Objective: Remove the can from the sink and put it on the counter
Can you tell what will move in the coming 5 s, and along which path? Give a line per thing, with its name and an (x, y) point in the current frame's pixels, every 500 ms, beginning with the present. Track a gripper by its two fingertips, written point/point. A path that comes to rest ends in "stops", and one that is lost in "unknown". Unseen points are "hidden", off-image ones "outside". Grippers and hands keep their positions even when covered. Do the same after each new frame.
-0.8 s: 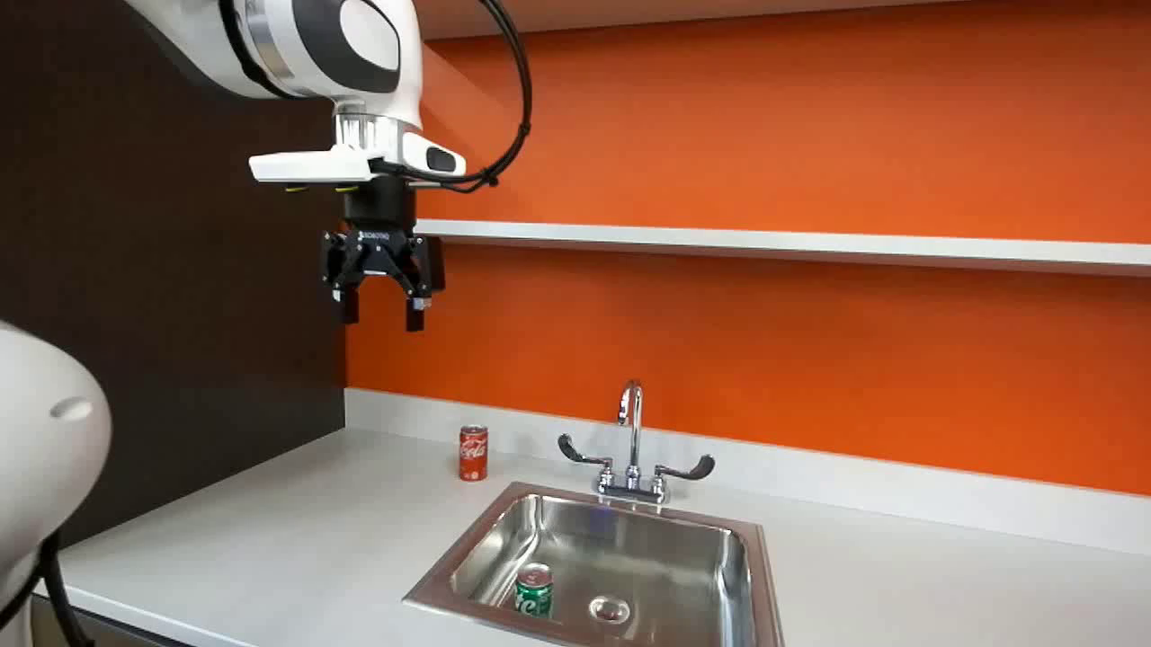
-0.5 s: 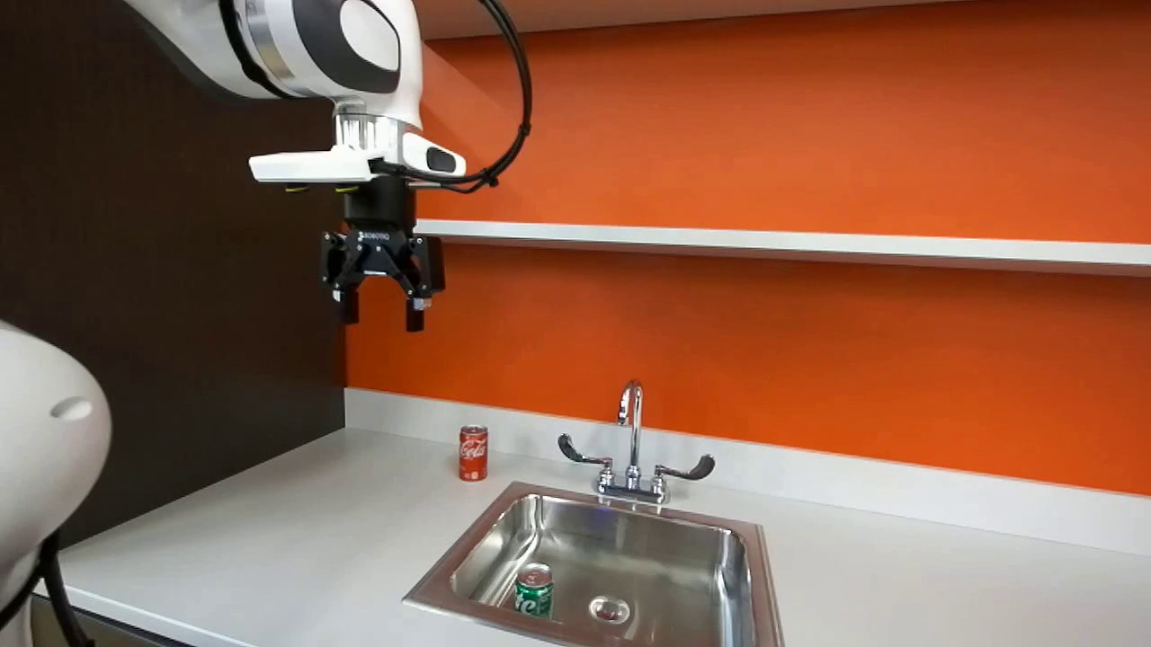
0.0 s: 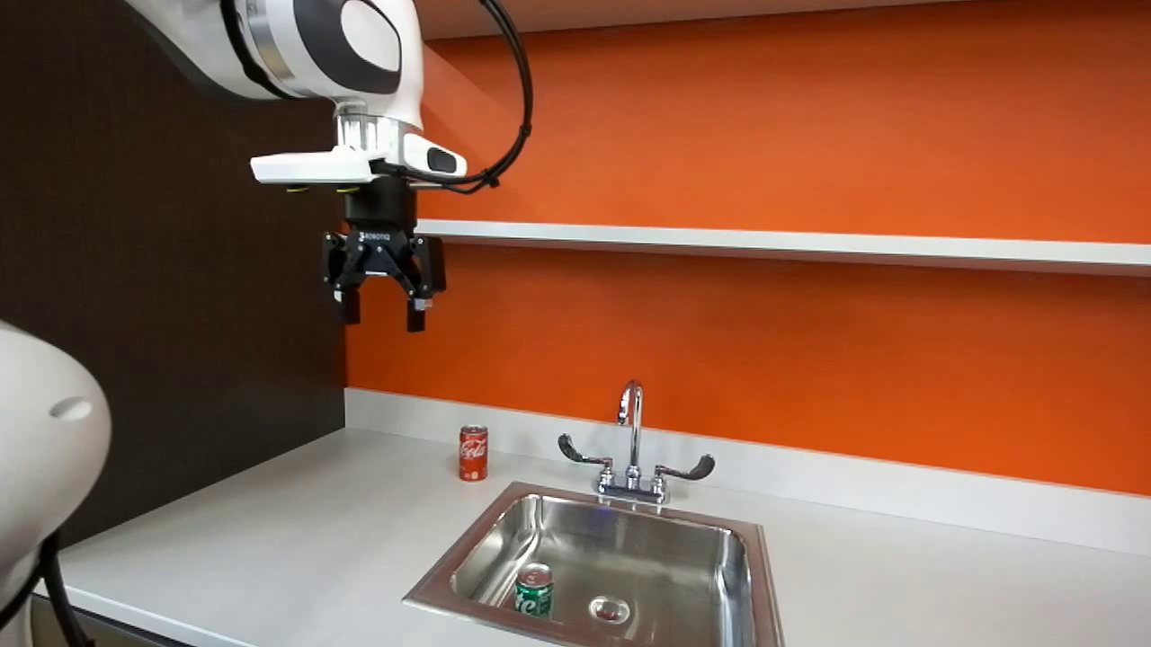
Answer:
gripper: (419, 331)/(356, 324) (472, 349)/(413, 341) (524, 410)/(468, 397) (539, 470)/(485, 454) (553, 526)/(498, 509) (566, 555)/(512, 538) (575, 571)/(522, 556) (569, 579)/(517, 566) (563, 580)/(512, 569) (560, 588)/(509, 577) (559, 596)/(508, 585)

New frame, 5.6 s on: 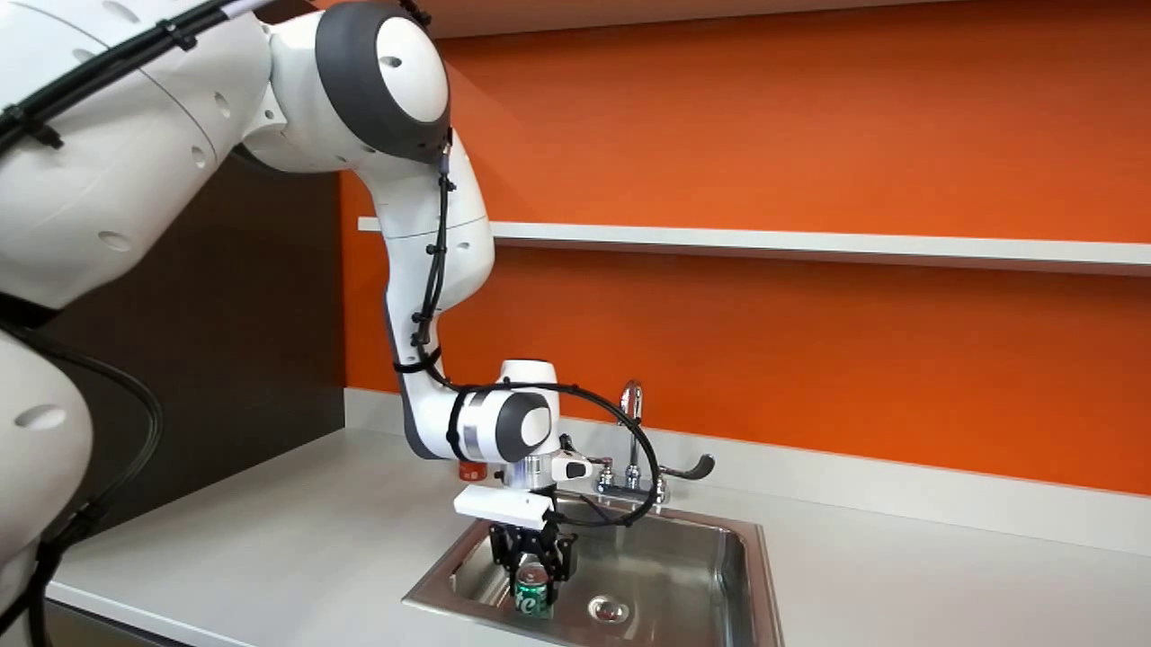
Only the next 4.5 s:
green Sprite can: (534, 598) (534, 579) (534, 560) (506, 540) (474, 520) (441, 502) (398, 512) (388, 521) stops
gripper: (551, 601)/(517, 594) (552, 593)/(517, 585) (553, 558)/(519, 552) (537, 516)/(503, 511) (518, 491)/(484, 488) (461, 492)/(425, 490) (417, 500)/(379, 501) (410, 509)/(371, 511) (419, 499)/(362, 502) (422, 460)/(366, 463)

